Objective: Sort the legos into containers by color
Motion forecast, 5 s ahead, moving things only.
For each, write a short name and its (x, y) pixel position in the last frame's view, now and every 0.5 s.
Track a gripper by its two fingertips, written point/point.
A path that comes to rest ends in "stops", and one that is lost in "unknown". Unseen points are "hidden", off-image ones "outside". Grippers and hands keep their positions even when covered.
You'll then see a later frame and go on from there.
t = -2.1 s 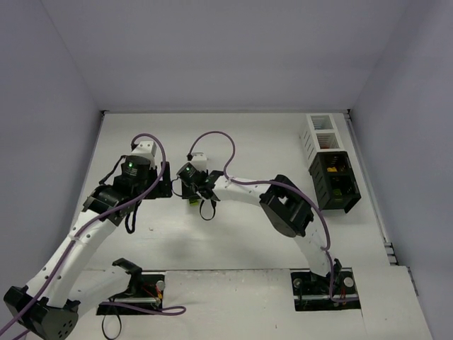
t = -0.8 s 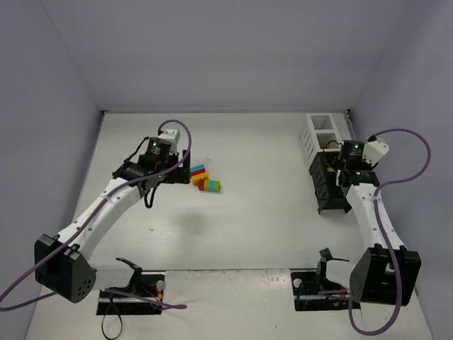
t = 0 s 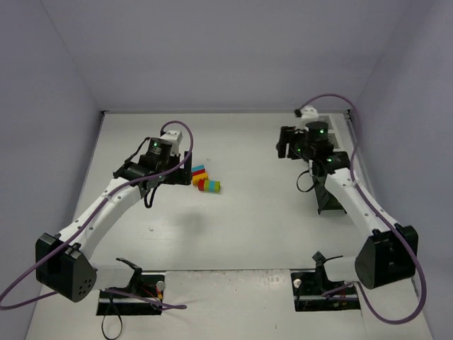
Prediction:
lime green lego brick: (217, 186) (217, 186) (217, 183) (216, 179) (213, 175) (209, 170) (209, 166) (208, 164) (209, 162) (216, 163) (238, 166)
small blue lego brick: (212, 186) (212, 186) (211, 181) (211, 176) (208, 171) (205, 165) (205, 161) (204, 158) stops
lime green lego brick: (207, 185) (207, 185) (206, 179) (206, 173) (203, 167) (200, 161) (200, 156) (200, 154) hidden hidden hidden
small red lego brick: (201, 185) (201, 185) (201, 177) (201, 170) hidden hidden hidden hidden hidden (201, 145) (201, 146)
long yellow lego brick: (200, 178) (200, 178) (201, 175) (201, 171) stops
robot's left gripper: (169, 175)/(191, 177) (165, 179)/(187, 181) (161, 184)/(184, 187) (163, 185)/(186, 184) (186, 169)/(204, 162) (190, 159)/(206, 150) (186, 156)/(203, 146) (193, 156)/(208, 146) (201, 151)/(206, 147) (206, 156)/(211, 152) (201, 154)/(206, 150)
robot's right gripper: (276, 147)/(292, 145) (224, 182)/(233, 171) (213, 195)/(219, 184) (216, 194)/(219, 188) (209, 178)/(214, 171) (206, 173)/(212, 167) (206, 169)/(211, 163) (205, 166)/(211, 161) (204, 163)/(210, 158) (212, 168)/(218, 163) (250, 164)/(257, 161)

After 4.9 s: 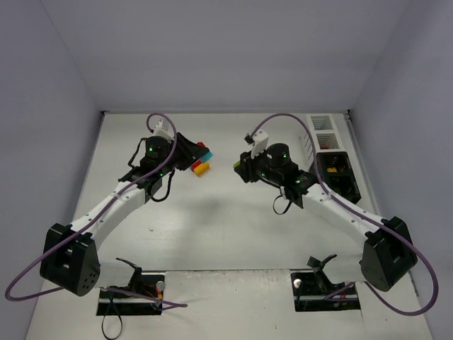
small blue lego brick: (206, 156) (206, 155) (207, 155) (211, 154) (215, 149) (216, 147) (215, 147) (216, 147) (241, 152) hidden hidden
lime green lego brick: hidden hidden hidden hidden hidden hidden (213, 142) (214, 141) (203, 138) (201, 142) (203, 145)
small red lego brick: (200, 146) (201, 145) (203, 144) (206, 143) (211, 138) (213, 135) hidden (212, 135) (202, 133) (199, 136) (202, 139)
robot's left gripper: (202, 154)/(207, 150) (200, 157)/(205, 154) (203, 153)/(208, 150) (207, 148)/(212, 146) (212, 146)/(216, 143) (214, 143)/(219, 140) (210, 144)/(220, 136) (212, 141)/(216, 138) (200, 140)/(205, 136) (199, 143)/(204, 139) (201, 147)/(206, 144)
robot's right gripper: (236, 168)/(242, 164) (320, 159)/(329, 161) (335, 175)/(348, 182) (302, 159)/(317, 161) (224, 161)/(238, 150) (210, 153)/(220, 144) (213, 149)/(219, 144) (213, 150)/(219, 144) (232, 161)/(239, 157) (297, 125)/(305, 124) (318, 117)/(326, 118)

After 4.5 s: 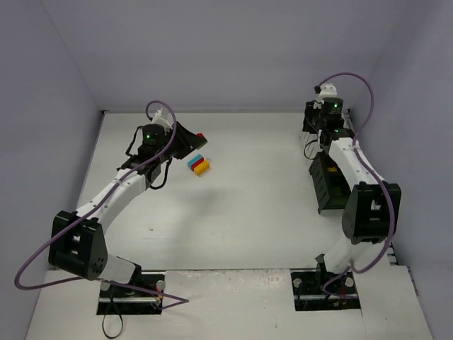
lime green lego brick: (202, 142) (203, 145) (205, 142) (207, 139) (210, 136) (211, 135) (211, 137) (211, 139) (213, 140) (223, 152) (261, 152)
small red lego brick: (200, 137) (202, 139) (204, 136) (205, 133) (208, 131) (209, 130) hidden hidden hidden hidden hidden
robot's left gripper: (200, 144)/(204, 141) (201, 148)/(206, 144) (203, 144)/(208, 141) (206, 141)/(210, 137) (210, 137)/(214, 133) (211, 137)/(214, 133) (210, 139)/(215, 132) (208, 142)/(216, 132) (211, 137)/(214, 133) (207, 136)/(211, 132) (204, 140)/(208, 136)
robot's right gripper: (304, 122)/(312, 122) (316, 116)/(328, 118) (292, 120)/(309, 119) (225, 147)/(239, 137) (207, 148)/(218, 139) (206, 141)/(215, 135) (207, 141)/(214, 135) (210, 144)/(216, 139) (211, 145)/(217, 140) (221, 159)/(227, 154) (285, 152)/(293, 152)

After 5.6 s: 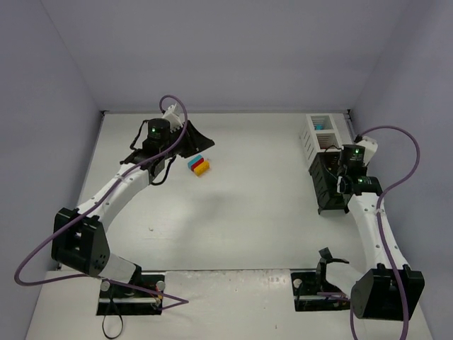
small red lego brick: hidden hidden hidden (218, 150) (217, 149) (214, 159) (210, 211) (209, 243) (210, 242) hidden hidden
robot's left gripper: (207, 145)/(212, 143) (208, 146)/(214, 144) (211, 146)/(216, 146) (216, 150)/(221, 154) (216, 146)/(221, 153) (215, 145)/(220, 152) (210, 147)/(220, 158) (163, 153)/(186, 155) (137, 169)/(162, 165) (135, 170)/(160, 166) (140, 171)/(165, 168)
robot's right gripper: (336, 173)/(344, 177) (333, 180)/(349, 190) (321, 165)/(337, 174) (240, 140)/(251, 140) (216, 148)/(223, 149) (216, 147)/(217, 147) (225, 145)/(225, 145) (219, 198)/(230, 190) (203, 245)/(212, 228) (206, 252)/(213, 236) (226, 210)/(231, 205)

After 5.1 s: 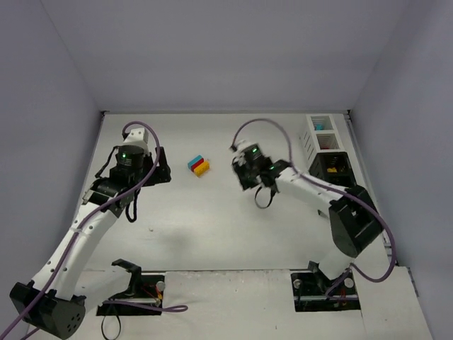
long yellow lego brick: (202, 169) (202, 169) (202, 169) (202, 169) (202, 169) (202, 169) (202, 169) (202, 168) (204, 165) (213, 141) (214, 138)
long red lego brick: (197, 164) (197, 164) (197, 164) (197, 164) (197, 164) (197, 164) (197, 164) (197, 164) (200, 160) (211, 135) (213, 131)
robot's left gripper: (144, 172)/(168, 169) (155, 176)/(179, 175) (162, 173)/(184, 173) (174, 160)/(195, 164) (181, 159)/(202, 158) (185, 168)/(202, 157) (186, 168)/(202, 156) (190, 169)/(202, 160) (192, 169)/(203, 160) (204, 137)/(214, 128) (206, 131)/(216, 123)
robot's right gripper: (242, 182)/(249, 179) (309, 129)/(317, 130) (324, 133)/(333, 136) (311, 130)/(329, 134) (280, 135)/(299, 135) (274, 148)/(292, 148) (272, 154)/(290, 153) (271, 155)/(288, 154) (253, 163)/(269, 159) (221, 150)/(236, 145) (215, 146)/(229, 143)

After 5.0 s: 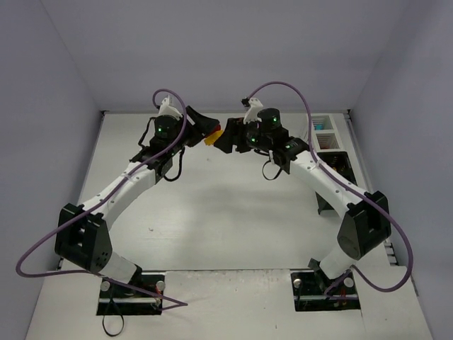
long yellow lego brick: (214, 137) (215, 141) (220, 148) (264, 153) (327, 155) (333, 164) hidden (334, 164) stops
long red lego brick: (213, 131) (216, 134) (220, 141) (216, 136) (211, 145) (211, 150) (216, 147) (221, 135) stops
robot's left gripper: (207, 130)/(217, 123) (209, 132)/(219, 125) (211, 138)/(222, 131) (207, 135)/(218, 128) (201, 145)/(214, 141) (201, 147)/(214, 144) (207, 147)/(219, 143) (217, 133)/(226, 125) (217, 129)/(225, 121) stops
robot's right gripper: (214, 144)/(229, 141) (215, 139)/(222, 138) (218, 147)/(225, 145) (253, 157)/(261, 156) (334, 149)/(342, 152) (332, 159)/(340, 162) (308, 144)/(326, 148) (236, 140)/(251, 135) (218, 136)/(231, 130) (216, 132)/(224, 128) (217, 131)/(224, 129)

